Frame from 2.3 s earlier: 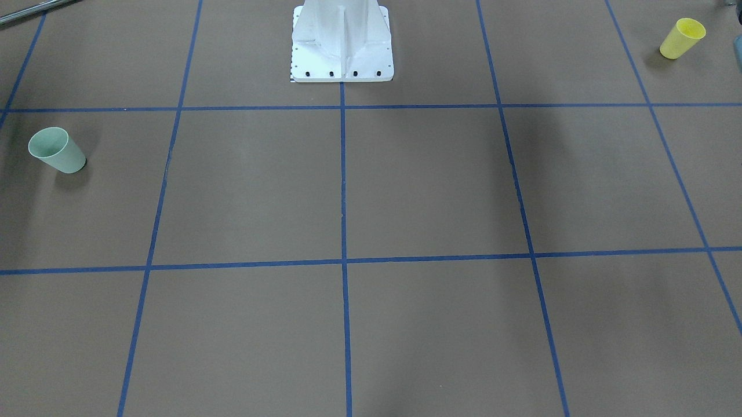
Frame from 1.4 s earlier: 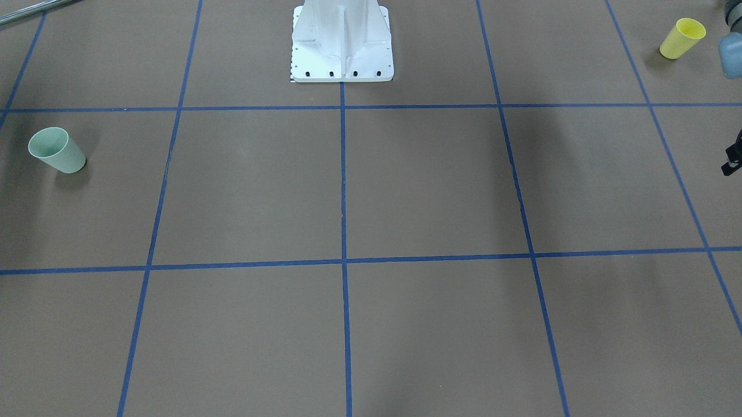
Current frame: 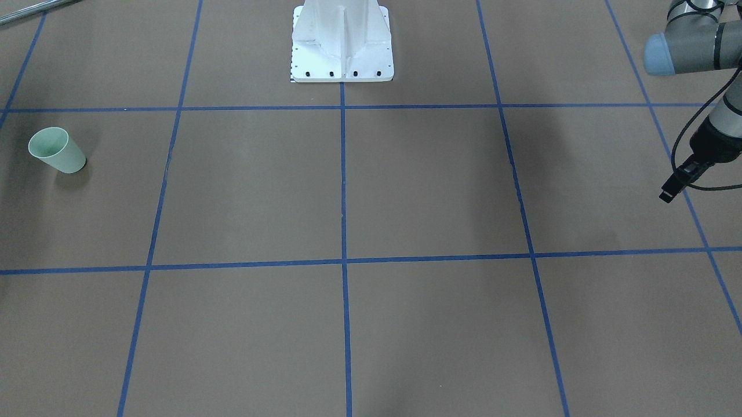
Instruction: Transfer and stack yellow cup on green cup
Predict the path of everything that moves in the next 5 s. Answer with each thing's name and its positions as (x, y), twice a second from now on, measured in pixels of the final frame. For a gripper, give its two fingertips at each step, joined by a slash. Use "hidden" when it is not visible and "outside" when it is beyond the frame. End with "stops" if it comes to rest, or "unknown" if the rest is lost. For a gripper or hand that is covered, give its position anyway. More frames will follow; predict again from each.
robot's left gripper: (684, 180)/(661, 203) (687, 157)/(671, 191) (684, 131)/(683, 167) (691, 99)/(704, 131) (676, 70)/(697, 98) (662, 56)/(688, 79) (666, 55)/(691, 77) (665, 49)/(689, 71) (659, 42)/(684, 63) (667, 38)/(692, 58) (666, 37)/(691, 57)

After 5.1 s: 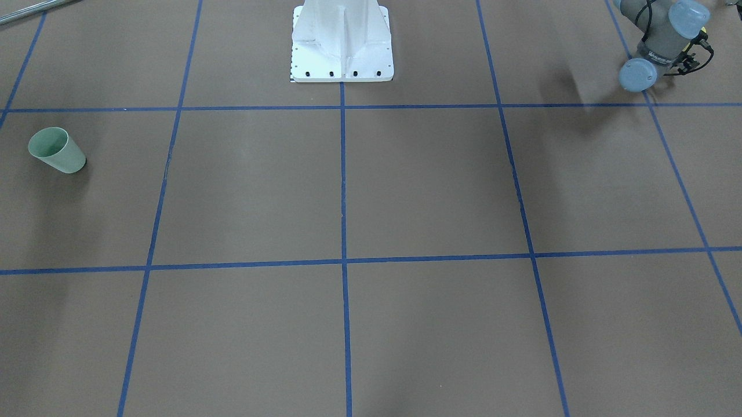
yellow cup: (682, 38) hidden hidden hidden (719, 23) hidden hidden hidden (686, 190) (589, 221) (479, 244)
robot's left gripper: (666, 36)/(691, 56) (667, 34)/(692, 53) (667, 33)/(691, 51) (677, 30)/(696, 44) (703, 20)/(722, 34) outside outside (737, 130)/(727, 150) (663, 215)/(643, 232) (549, 253)/(517, 265) (407, 251)/(373, 250)
robot's right gripper: outside outside outside outside outside outside outside outside outside outside (67, 204)/(15, 222)

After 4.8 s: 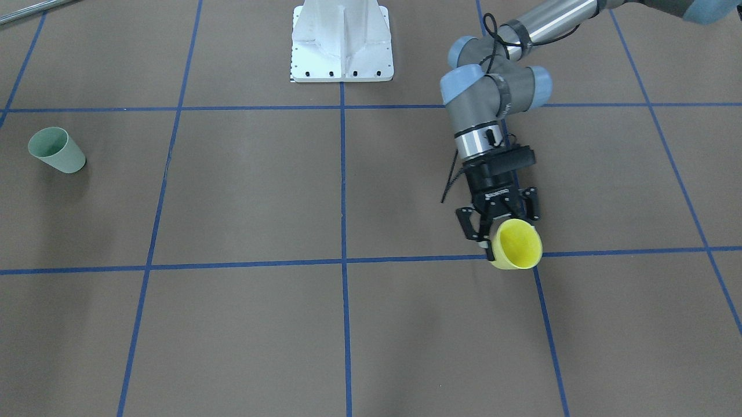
yellow cup: (514, 246) (428, 241) (350, 236) (353, 224) (355, 212) (356, 207) stops
robot's left gripper: (452, 247)/(417, 252) (371, 254)/(338, 244) (360, 254)/(329, 240) (349, 245)/(322, 223) (360, 233)/(338, 210) (363, 229)/(341, 206) stops
robot's right gripper: (25, 201)/outside (124, 202)/(74, 223) (176, 200)/(128, 220) (213, 200)/(165, 223) (249, 201)/(201, 223) (300, 200)/(253, 221) (331, 204)/(288, 222) (342, 209)/(303, 225) (345, 206)/(313, 220) (342, 207)/(323, 215) (335, 210)/(331, 212)

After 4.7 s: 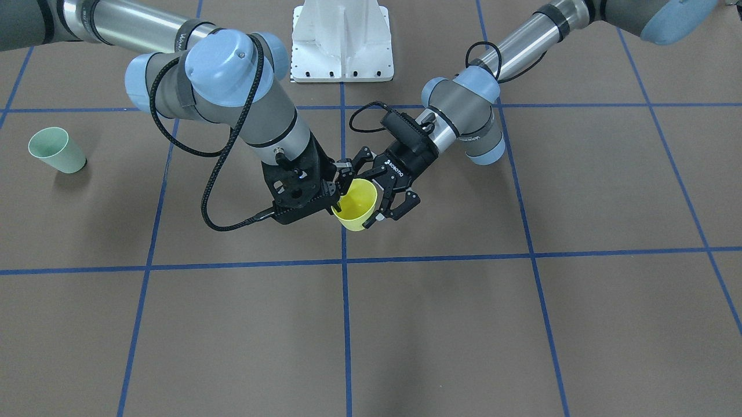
yellow cup: (356, 204) (356, 202) (356, 201) (297, 195) (187, 184) (82, 173) (40, 155) (26, 143) (26, 134) (26, 128) (28, 129)
robot's left gripper: (361, 226)/(339, 203) (360, 226)/(338, 202) (369, 227)/(338, 194) (385, 220)/(354, 188) (413, 226)/(379, 195) (486, 285)/(445, 263) (597, 330)/(548, 316) (671, 347)/(614, 333) stops
robot's right gripper: (336, 210)/(330, 213) (335, 210)/(332, 212) (334, 210)/(332, 211) (302, 211)/(300, 211) (163, 219)/(161, 220) (62, 173)/(61, 173) (1, 147)/outside outside (0, 129)/outside (9, 128)/(7, 128) (12, 129)/(11, 129)

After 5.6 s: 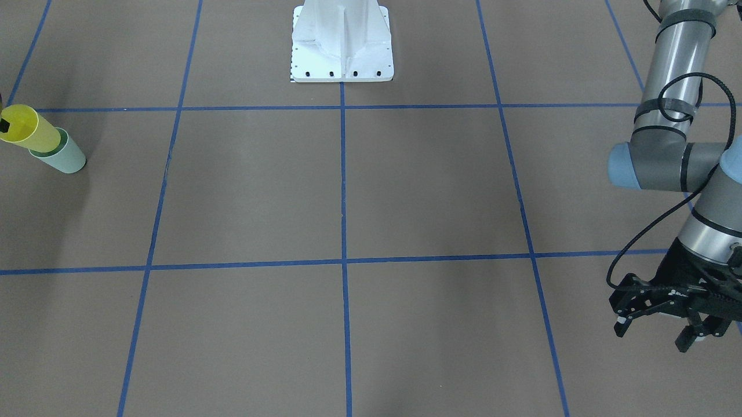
yellow cup: (30, 130) (37, 135) (44, 140) (51, 145) stops
robot's left gripper: (677, 349)/(619, 335) (678, 350)/(620, 335) (691, 350)/(632, 336) outside/(687, 321) outside/(734, 258) outside/(741, 193) outside/(739, 159) outside/(732, 150) stops
robot's right gripper: (13, 131)/(12, 132) (18, 134)/(11, 134) (30, 131)/outside outside outside outside outside outside outside outside outside

